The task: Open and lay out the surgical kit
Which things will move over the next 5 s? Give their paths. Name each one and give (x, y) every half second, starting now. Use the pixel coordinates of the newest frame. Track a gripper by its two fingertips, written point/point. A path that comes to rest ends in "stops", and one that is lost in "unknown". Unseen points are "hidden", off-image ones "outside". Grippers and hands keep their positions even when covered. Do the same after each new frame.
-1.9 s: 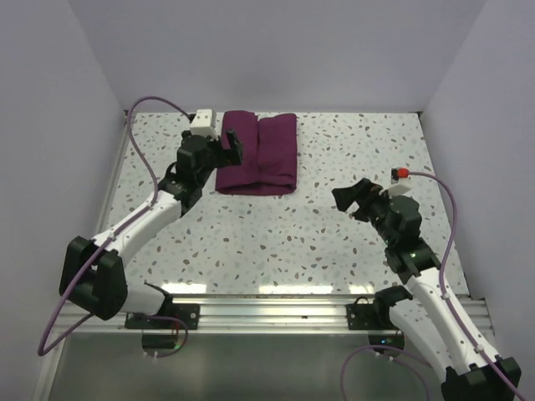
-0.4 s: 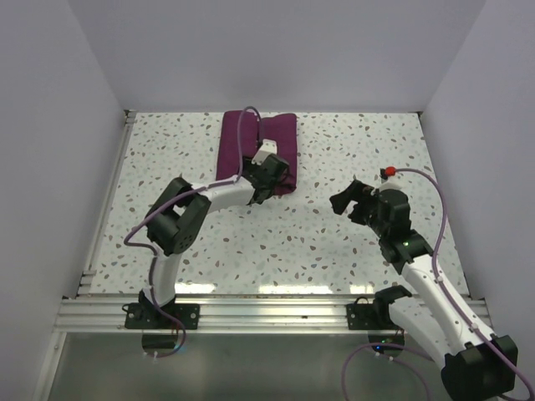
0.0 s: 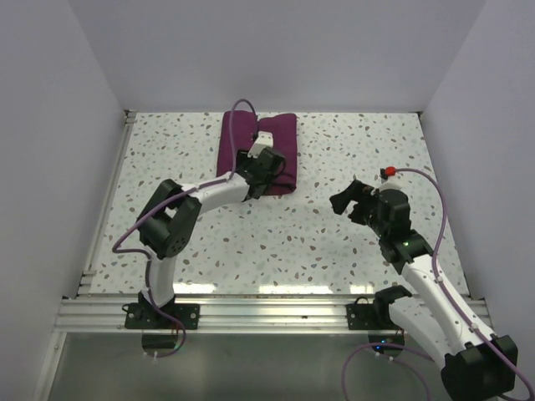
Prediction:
purple cloth wrap: (257, 154) (257, 154) (250, 155) (233, 160) (233, 160) (233, 160) (233, 160) (247, 160) (256, 161) stops
robot's left gripper: (236, 168)/(253, 170) (244, 167)/(244, 167) (182, 153)/(183, 152) (157, 186)/(180, 170) (161, 190)/(183, 175) (162, 190)/(185, 174) (163, 191)/(186, 175) (165, 189)/(187, 174) (170, 183)/(193, 170) (198, 115)/(221, 113) (216, 138)/(236, 139)
robot's right gripper: (331, 197)/(354, 205) (331, 198)/(353, 205) (325, 191)/(348, 198) (269, 179)/(293, 178) (239, 187)/(263, 180) (243, 178)/(265, 170) (259, 175)/(259, 175) (335, 153)/(335, 153) (321, 173)/(346, 180) (327, 180)/(354, 190) (333, 178)/(362, 187)

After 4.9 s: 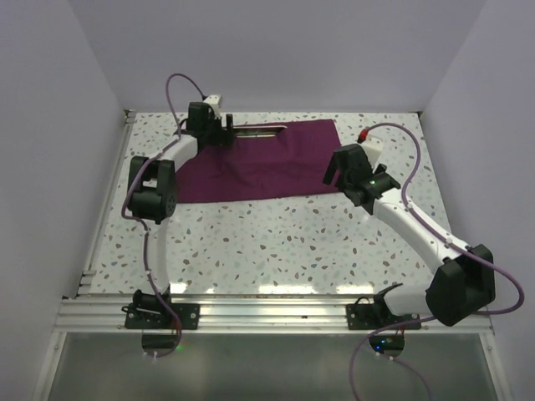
purple cloth wrap: (257, 161) (257, 161) (257, 161) (257, 161) (255, 163) (249, 173) (247, 178) (248, 177) (250, 175) stops
robot's left gripper: (214, 137)/(235, 138) (222, 139)/(230, 140) (223, 138)/(226, 138) (225, 124)/(225, 124) (235, 176)/(235, 176) (239, 248)/(239, 248) (229, 248)/(255, 249) (236, 246)/(262, 247) (249, 244)/(273, 245) (258, 245)/(280, 246) (263, 244)/(284, 245)
robot's right gripper: (333, 176)/(362, 186) (333, 181)/(362, 190) (334, 182)/(362, 191) (334, 183)/(362, 192) (331, 181)/(359, 189) (319, 164)/(347, 173) (278, 153)/(303, 159) (264, 144)/(290, 145) (266, 158)/(288, 155) (280, 157)/(280, 157) (293, 157)/(293, 157)

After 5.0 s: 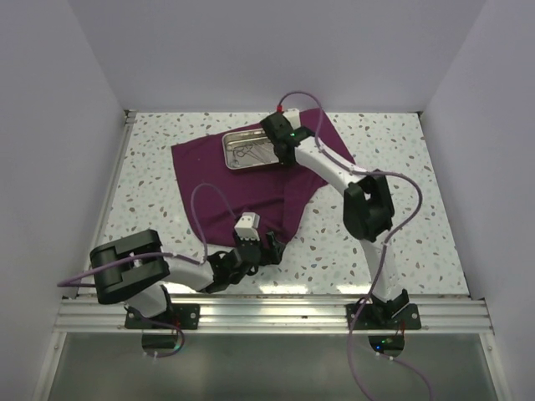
purple cloth wrap: (253, 175) (264, 185) (277, 199) (277, 199) (277, 199) (277, 201) (276, 205) stops
robot's left gripper: (263, 244)/(284, 246) (246, 249)/(271, 253) (224, 235)/(253, 236) (230, 232)/(257, 233) (233, 229)/(248, 228) (234, 241)/(234, 241) (209, 276)/(234, 271) (219, 242)/(251, 234) (185, 167)/(211, 155) (175, 161)/(195, 149) (180, 158)/(197, 146)
robot's right gripper: (296, 157)/(296, 157) (341, 205)/(341, 205) (343, 229)/(373, 240) (339, 220)/(369, 228) (335, 219)/(365, 225) (332, 220)/(361, 225) (330, 219)/(358, 223) (314, 202)/(343, 207) (307, 128)/(333, 136) (325, 120)/(347, 128) (326, 126)/(347, 135)

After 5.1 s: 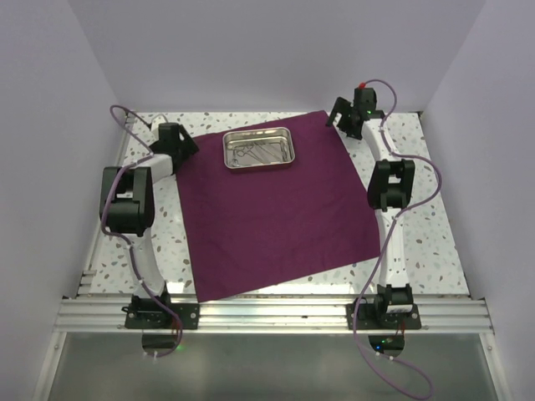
robot's left gripper: (174, 160)/(193, 148) (172, 163)/(187, 153) (182, 157)/(184, 156) (191, 147)/(191, 147) (176, 155)/(197, 144) (211, 117)/(235, 112) (207, 181)/(231, 178) stops
robot's right gripper: (326, 125)/(347, 134) (323, 126)/(334, 133) (327, 134)/(327, 134) (340, 143)/(340, 143) (344, 126)/(363, 140) (308, 121)/(329, 125) (286, 129)/(294, 129) (274, 143)/(282, 142) (273, 141)/(281, 140) (273, 142)/(279, 141) (280, 142)/(280, 142)

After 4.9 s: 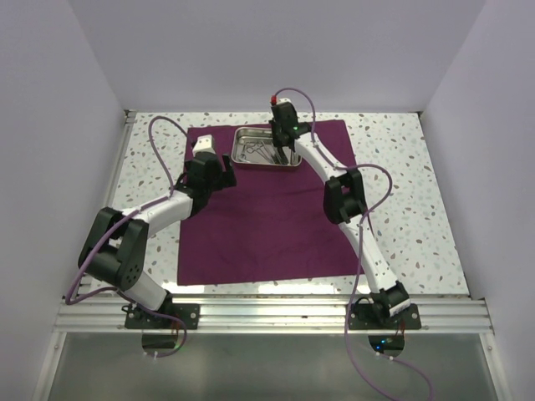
robot's left gripper: (208, 178)/(232, 174) (208, 178)/(232, 174) (208, 179)/(232, 175) (208, 179)/(232, 174) (207, 178)/(231, 173) (208, 180)/(231, 176) (210, 177)/(233, 173) (224, 152)/(248, 151) (260, 147)/(277, 160) (274, 151)/(286, 164) (276, 160)/(285, 171)
robot's right gripper: (279, 142)/(280, 142) (280, 141)/(280, 141) (282, 132)/(282, 132) (287, 126)/(287, 126) (268, 115)/(287, 112) (274, 139)/(289, 137) (279, 141)/(292, 140) (274, 117)/(292, 116) (290, 104)/(311, 104) (301, 112)/(322, 113) (305, 111)/(325, 113)

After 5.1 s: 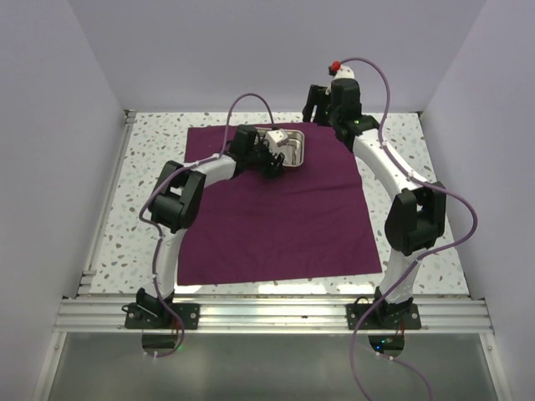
steel instrument tray: (270, 147) (262, 152) (263, 165) (273, 185) (272, 185) (269, 181) (267, 179) stops
robot's left gripper: (276, 161)/(284, 172) (278, 165)/(279, 166) (280, 182)/(281, 182) (287, 206)/(288, 207) (275, 183)/(287, 204) (250, 188)/(270, 203) (234, 185)/(259, 195) (230, 191)/(256, 199) (226, 214)/(250, 221) (222, 209)/(246, 215) (214, 198)/(239, 201)
robot's right gripper: (304, 111)/(325, 113) (303, 112)/(323, 114) (303, 117)/(323, 119) (304, 122)/(323, 124) (301, 121)/(320, 123) (297, 122)/(316, 123) (294, 120)/(314, 121) (279, 122)/(299, 120) (281, 139)/(295, 136) (282, 150)/(293, 148) (282, 158)/(292, 155)

